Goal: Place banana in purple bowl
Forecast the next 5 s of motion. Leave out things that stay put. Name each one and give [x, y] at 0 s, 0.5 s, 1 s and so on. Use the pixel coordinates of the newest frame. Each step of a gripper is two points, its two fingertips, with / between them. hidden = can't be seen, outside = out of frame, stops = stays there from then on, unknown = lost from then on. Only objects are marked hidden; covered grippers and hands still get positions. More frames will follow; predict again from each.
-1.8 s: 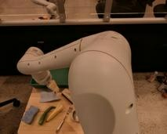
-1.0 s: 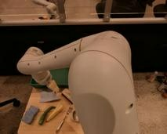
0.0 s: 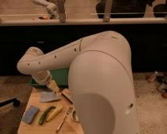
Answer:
robot's right gripper: [56, 92]/[40, 84] [56, 92]/[40, 84] [56, 92]/[40, 84] [56, 92]/[40, 84] [56, 92]/[40, 84] [58, 96]/[42, 88] [58, 102]/[45, 91] [58, 105]/[46, 93] [58, 106]/[45, 94] [58, 109]/[45, 97] [60, 115]/[47, 103]

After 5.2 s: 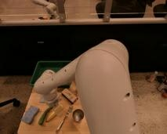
yellow banana: [55, 113] [55, 113] [55, 113] [55, 113] [55, 113] [55, 114] [57, 117] [57, 117] [52, 114] [55, 104] [58, 93]
robot's right gripper: [60, 117]/[47, 105] [61, 119]/[49, 107] [61, 119]/[49, 109] [62, 119]/[50, 109] [65, 119]/[53, 109] [63, 119]/[55, 111] [60, 115]/[59, 114] [60, 114]/[59, 113] [57, 112]/[56, 111] [58, 102]/[57, 102] [63, 90]/[62, 89]

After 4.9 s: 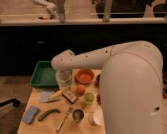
yellow banana: [58, 94] [60, 90] [62, 87] [68, 82] [74, 78] [80, 74] [86, 75] [86, 75] [89, 73] [94, 74] [98, 75]
robot's right gripper: [62, 92]/[61, 91] [68, 84]/[67, 83] [67, 84]/[67, 83] [68, 82]/[67, 82] [75, 74]/[75, 73] [85, 74]/[84, 73] [91, 74]/[91, 73] [91, 74]/[91, 73] [92, 74]/[91, 73] [97, 74]/[97, 73] [101, 76]/[101, 76]

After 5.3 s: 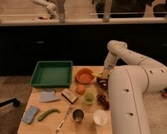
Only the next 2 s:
robot's right gripper: [103, 77]/[103, 76] [106, 76]/[105, 75] [107, 76]/[107, 75] [107, 78]/[106, 75] [107, 81]/[107, 72]

